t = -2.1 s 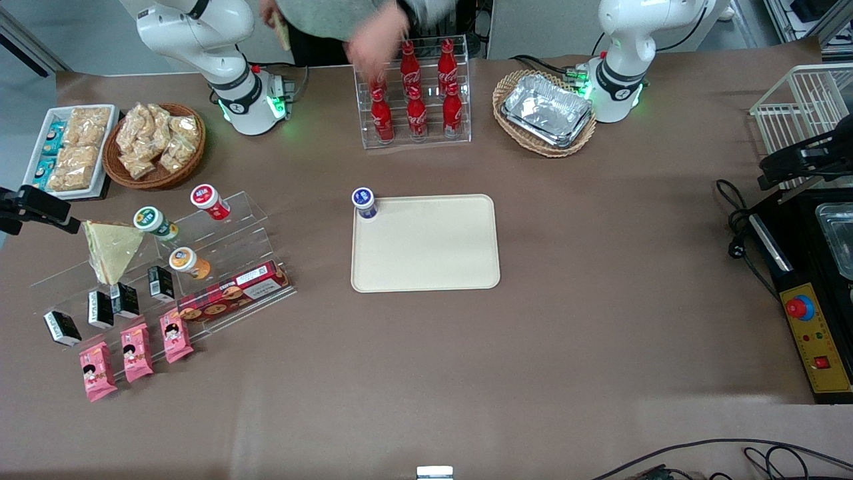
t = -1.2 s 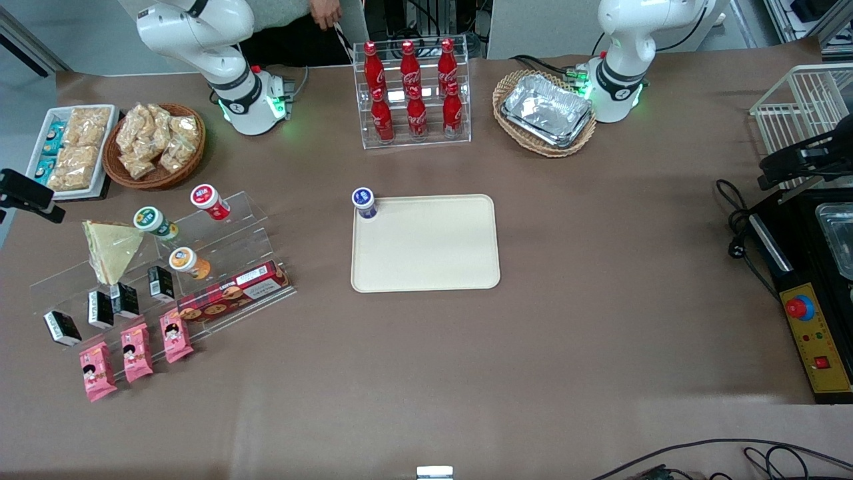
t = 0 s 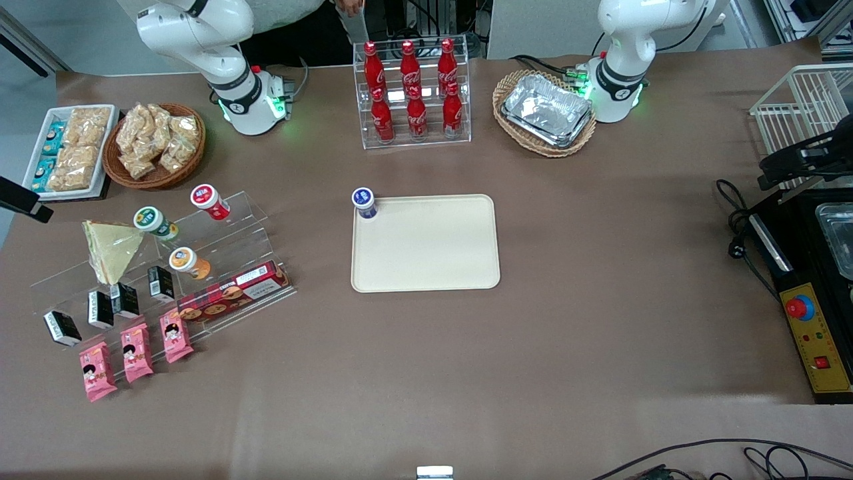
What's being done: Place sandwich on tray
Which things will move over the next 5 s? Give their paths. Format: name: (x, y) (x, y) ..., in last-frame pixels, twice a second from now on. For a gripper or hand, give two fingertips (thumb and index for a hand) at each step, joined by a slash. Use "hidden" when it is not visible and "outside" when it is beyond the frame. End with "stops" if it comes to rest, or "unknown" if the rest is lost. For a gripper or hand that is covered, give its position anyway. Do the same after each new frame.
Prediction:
hand on the right: (341, 8)/(349, 15) (323, 17)/(331, 23) (319, 19)/(327, 24) (322, 18)/(330, 23) (320, 19)/(328, 23) (314, 22)/(323, 27) stops
gripper: (1, 209)/(49, 217) outside/(37, 218) outside/(30, 210) outside/(7, 205) outside/(31, 219) (22, 212)/(59, 225) (47, 220)/(82, 232) (60, 233)/(95, 245) (69, 240)/(103, 251) (77, 241)/(110, 253) (79, 235)/(111, 248)

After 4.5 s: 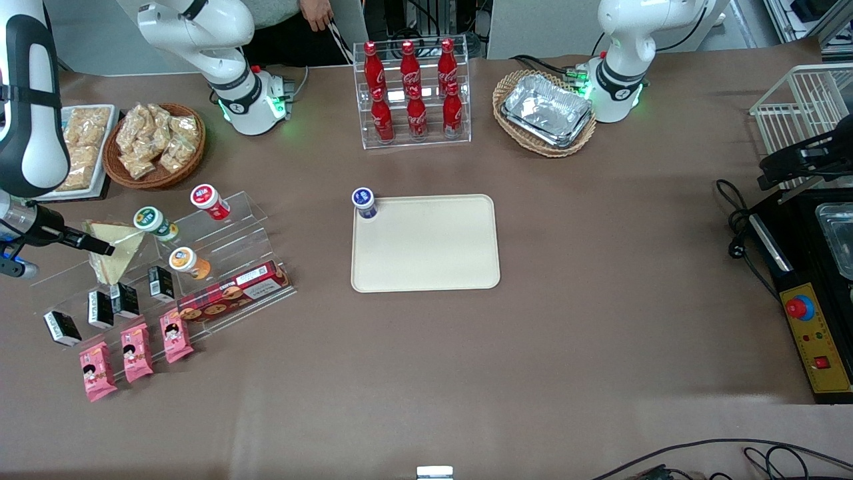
wrapped triangular sandwich: (112, 248) (112, 248) (112, 248) (114, 248) (104, 249) (93, 249) (69, 240) (93, 236) (162, 232) (247, 221) (306, 225)
gripper: (78, 240)/(110, 252) (79, 234)/(111, 247) (85, 233)/(115, 245) (99, 237)/(119, 246) (105, 241)/(116, 245) (86, 240)/(96, 245) (58, 228)/(70, 232) (83, 225)/(91, 226) (150, 223)/(158, 222) (238, 206)/(246, 202) (288, 214)/(294, 208)

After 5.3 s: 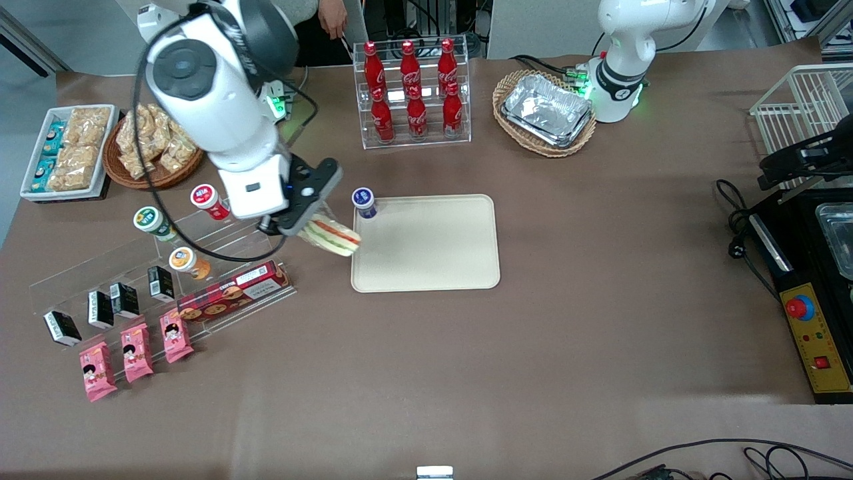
wrapped triangular sandwich: (328, 235) (378, 234) (412, 237) (422, 245) (423, 252) (425, 259) (424, 266) stops
hand on the right: (325, 28)/(333, 37) outside outside (328, 23)/(337, 31) outside outside outside outside outside outside (333, 13)/(343, 20)
gripper: (304, 228)/(309, 221) (364, 230)/(367, 223) (401, 234)/(402, 227) (415, 251)/(416, 245) (424, 259)/(425, 253) (419, 262)/(420, 257) (415, 267)/(415, 262) (416, 270)/(417, 261) (419, 276)/(421, 256) (424, 280)/(426, 249) (424, 279)/(429, 247)

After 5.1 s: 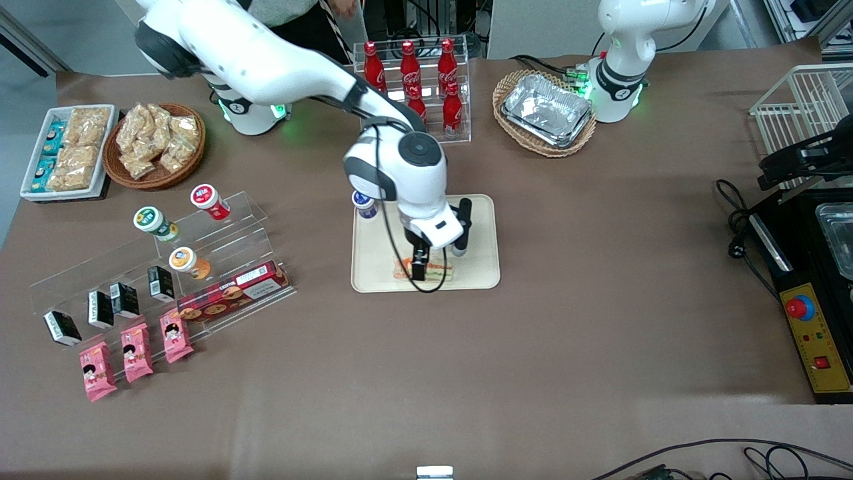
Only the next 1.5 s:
gripper: (421, 279)/(427, 246) (354, 280)/(373, 242) (236, 271)/(275, 235) (126, 252)/(180, 223)

